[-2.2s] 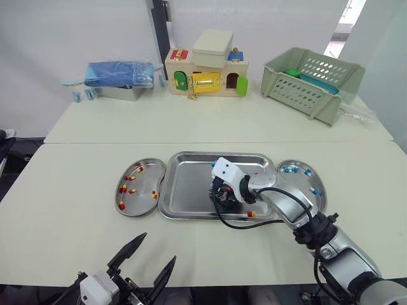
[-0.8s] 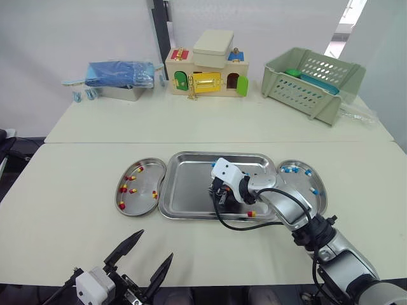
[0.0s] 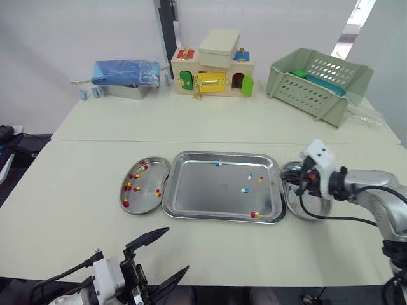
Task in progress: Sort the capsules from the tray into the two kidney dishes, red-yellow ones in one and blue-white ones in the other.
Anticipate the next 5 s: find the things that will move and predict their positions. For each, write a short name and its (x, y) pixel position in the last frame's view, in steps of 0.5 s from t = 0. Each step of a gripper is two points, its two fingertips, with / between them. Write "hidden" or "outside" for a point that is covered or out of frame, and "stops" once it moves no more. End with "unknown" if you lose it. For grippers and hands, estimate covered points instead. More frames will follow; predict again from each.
blue-white capsule: (282, 175) (293, 183) (299, 183) (298, 183) (297, 183) (297, 182) hidden hidden hidden hidden hidden
left gripper: (170, 228)/(189, 266) (175, 223)/(192, 262) (170, 217)/(188, 253) (113, 213)/(140, 238) (64, 206)/(97, 223) (89, 209)/(117, 230) (122, 218)/(148, 242) (140, 226)/(167, 249) (142, 224)/(171, 247) (140, 223)/(169, 245) (139, 227)/(168, 249)
right gripper: (280, 174)/(280, 177) (304, 179)/(294, 187) (321, 179)/(306, 193) (350, 183)/(333, 200) (364, 189)/(348, 205) (344, 173)/(331, 192) (289, 158)/(280, 180) (218, 153)/(213, 175) (215, 159)/(211, 175) (213, 163)/(209, 177) (212, 165)/(209, 174)

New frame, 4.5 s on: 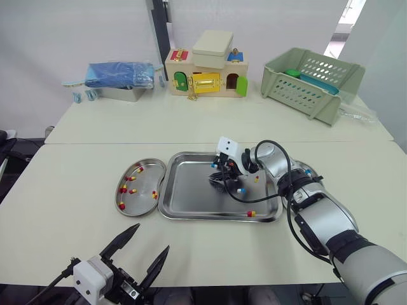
blue-white capsule: (214, 165) (214, 167) (213, 169) (212, 169) (221, 163) (275, 167) (300, 184) (312, 202) (317, 213) stops
left gripper: (140, 223)/(169, 245) (139, 227)/(168, 249) (139, 230)/(167, 252) (138, 230)/(166, 252) (142, 232)/(169, 256) (159, 233)/(179, 266) (166, 227)/(183, 262) (147, 216)/(167, 245) (80, 205)/(108, 224) (65, 205)/(93, 223) (97, 212)/(121, 236)
right gripper: (213, 163)/(209, 177) (212, 165)/(209, 174) (212, 168)/(209, 171) (212, 167)/(210, 171) (220, 161)/(219, 165) (274, 165)/(273, 169) (306, 177)/(302, 183) (329, 182)/(318, 196) (352, 192)/(338, 210) (354, 195)/(343, 215) (345, 189)/(337, 211)

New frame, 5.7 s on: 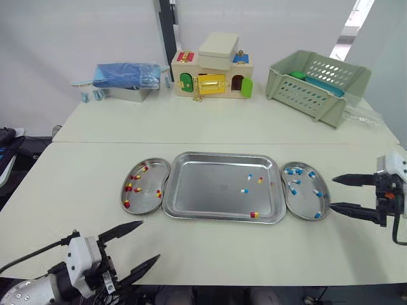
blue-white capsule: (244, 191) (245, 191) (245, 191) (250, 191) (272, 190) (294, 190) (299, 197) (295, 200) (300, 202) (299, 201) (296, 200)
left gripper: (143, 221)/(160, 254) (150, 226)/(168, 260) (157, 230)/(176, 265) (163, 233)/(183, 269) (169, 230)/(185, 267) (174, 226)/(188, 266) (177, 225)/(189, 265) (173, 223)/(188, 260) (131, 212)/(156, 238) (131, 212)/(156, 238) (143, 215)/(166, 243)
right gripper: (332, 180)/(328, 205) (300, 181)/(296, 203) (267, 183)/(265, 201) (246, 184)/(245, 199) (270, 185)/(269, 196) (294, 187)/(293, 193) (305, 184)/(299, 195) (302, 170)/(293, 191) (312, 163)/(303, 183) (308, 161)/(300, 183) (300, 161)/(293, 184)

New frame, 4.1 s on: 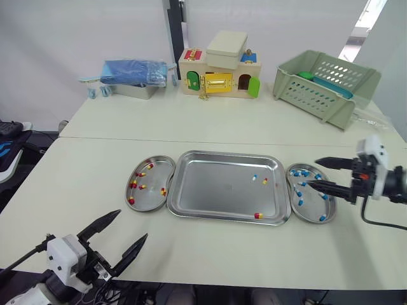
small blue-white capsule: (254, 177) (252, 177) (249, 176) (249, 176) (250, 176) (250, 176) (250, 176) (260, 166) (289, 174) (309, 192) (297, 207)
left gripper: (121, 210)/(148, 233) (133, 212)/(158, 239) (145, 215)/(168, 244) (155, 219)/(176, 251) (162, 224)/(182, 257) (162, 225)/(182, 257) (162, 225)/(182, 257) (167, 227)/(186, 261) (174, 226)/(190, 262) (171, 221)/(186, 256) (153, 212)/(170, 241)
right gripper: (314, 161)/(306, 182) (307, 161)/(299, 183) (299, 161)/(292, 184) (282, 162)/(275, 185) (251, 165)/(242, 184) (251, 169)/(244, 182) (250, 173)/(246, 180) (260, 164)/(258, 170) (289, 172)/(287, 178) (319, 180)/(313, 191) (331, 173)/(318, 194)

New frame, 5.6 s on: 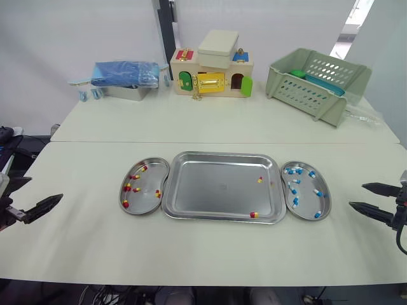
red-yellow capsule: (254, 215) (252, 214) (255, 215) (255, 215) (254, 215) (255, 215) (256, 213) (257, 209) (249, 198) (209, 185) (151, 179)
left gripper: (32, 178)/(63, 194) (41, 181)/(69, 197) (94, 173)/(113, 194) (181, 169)/(187, 195) (239, 179)/(241, 208) (255, 188)/(256, 214) (259, 194)/(258, 215) (260, 199)/(258, 212) (251, 195)/(251, 200) (210, 182)/(210, 186) (152, 177)/(152, 180)
right gripper: (362, 186)/(348, 203) (363, 190)/(350, 208) (345, 201)/(335, 226) (316, 215)/(306, 245) (300, 229)/(286, 257) (298, 225)/(281, 250) (297, 221)/(280, 244) (297, 221)/(279, 245) (294, 223)/(277, 250) (284, 224)/(272, 257) (273, 221)/(266, 257)

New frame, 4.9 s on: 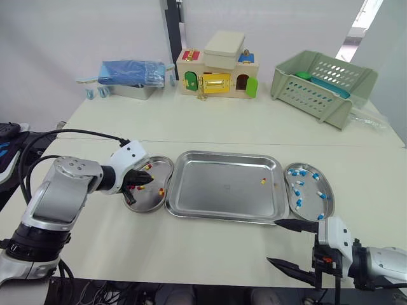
red-yellow capsule: (151, 179) (148, 179) (145, 179) (138, 176) (140, 175) hidden hidden (139, 175) stops
left gripper: (153, 177)/(153, 180) (149, 174)/(152, 181) (130, 171)/(146, 191) (64, 199)/(87, 217) (41, 217)/(69, 233) (123, 191)/(141, 212) (217, 161)/(223, 188) (249, 163)/(257, 189) (260, 171)/(265, 189) (261, 174)/(264, 185) (262, 176)/(263, 183)
right gripper: (273, 222)/(266, 258) (273, 221)/(266, 256) (290, 220)/(281, 251) (341, 203)/(330, 223) (353, 198)/(341, 217) (327, 213)/(314, 234) (298, 227)/(282, 250) (293, 222)/(273, 241) (290, 220)/(269, 238) (290, 220)/(269, 237) (293, 216)/(271, 233)

